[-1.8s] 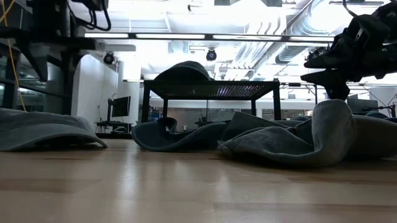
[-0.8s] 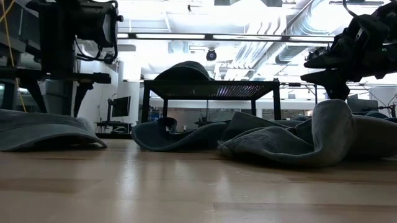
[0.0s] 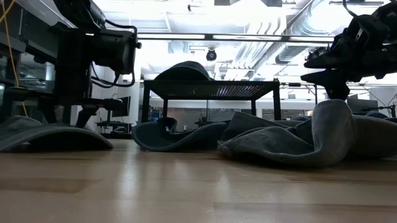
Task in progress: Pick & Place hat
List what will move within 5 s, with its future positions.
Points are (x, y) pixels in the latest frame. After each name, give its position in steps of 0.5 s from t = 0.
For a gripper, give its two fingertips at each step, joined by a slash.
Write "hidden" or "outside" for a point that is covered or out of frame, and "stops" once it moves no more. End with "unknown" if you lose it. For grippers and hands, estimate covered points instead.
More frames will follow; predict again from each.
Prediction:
gray baseball cap: (48, 134) (45, 131) (66, 95) (93, 52) (127, 18) (151, 8) hidden hidden hidden hidden hidden
robot's left gripper: (55, 144)/(69, 145) (52, 135)/(54, 136) (77, 98)/(78, 98) (98, 55)/(98, 55) outside outside outside outside stops
robot's right gripper: (305, 66)/(302, 77) (305, 66)/(302, 77) (305, 65)/(302, 76) (311, 26)/(304, 42) outside/(315, 1) outside outside outside outside outside outside

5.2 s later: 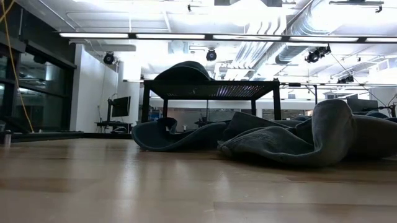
gray baseball cap: hidden hidden hidden hidden (213, 17) (221, 9) hidden hidden hidden hidden hidden

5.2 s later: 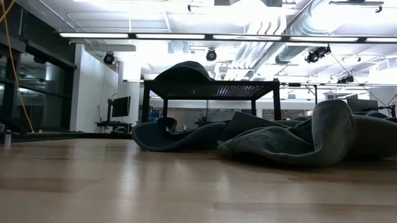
gray baseball cap: hidden hidden hidden hidden (269, 6) (268, 8) (266, 13) (263, 19) (248, 25) (241, 33) (246, 47)
robot's right gripper: outside outside outside outside outside outside outside outside outside outside (243, 8)/(242, 9)

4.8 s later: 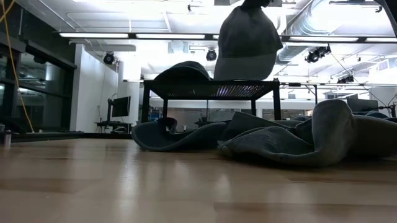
gray baseball cap: (247, 45) (245, 50) (243, 56) (239, 58) (238, 58) (236, 54) (234, 50) (233, 56) (232, 62) (231, 68) (233, 68)
robot's right gripper: (243, 6)/(242, 8) (242, 20)/(241, 21) (236, 28)/(235, 29) (232, 42)/(231, 43) (235, 29)/(235, 29) (238, 11)/(237, 12) (236, 18)/(235, 19) (231, 39)/(230, 40) (228, 50)/(227, 50) (232, 64)/(232, 64) (236, 66)/(236, 66)

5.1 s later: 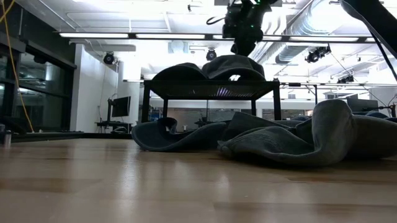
dark blue baseball cap: (185, 136) (185, 136) (185, 136) (185, 136) (185, 136) (185, 136) (185, 136) (185, 136) (185, 136) (199, 124) (213, 112)
crumpled gray baseball cap: (292, 139) (292, 139) (292, 139) (292, 139) (292, 139) (292, 139) (292, 139) (292, 139) (292, 139) (309, 140) (327, 142)
robot's left gripper: outside outside outside (143, 19)/(149, 11) (119, 78)/(130, 68) (117, 117)/(132, 105) (128, 125)/(143, 114) (126, 135)/(141, 125) (133, 139)/(149, 128) (140, 134)/(142, 133) (145, 110)/(145, 110)
robot's right gripper: (236, 65)/(236, 66) (233, 54)/(232, 56) (239, 32)/(241, 37) (249, 2)/(252, 9) outside/(258, 1) outside outside outside outside outside outside

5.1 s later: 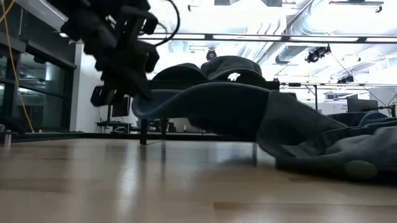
dark blue baseball cap: (216, 110) hidden hidden hidden hidden hidden hidden hidden (170, 1) (229, 3) (279, 4)
robot's left gripper: (147, 101)/(148, 100) outside outside outside outside outside outside outside outside outside outside

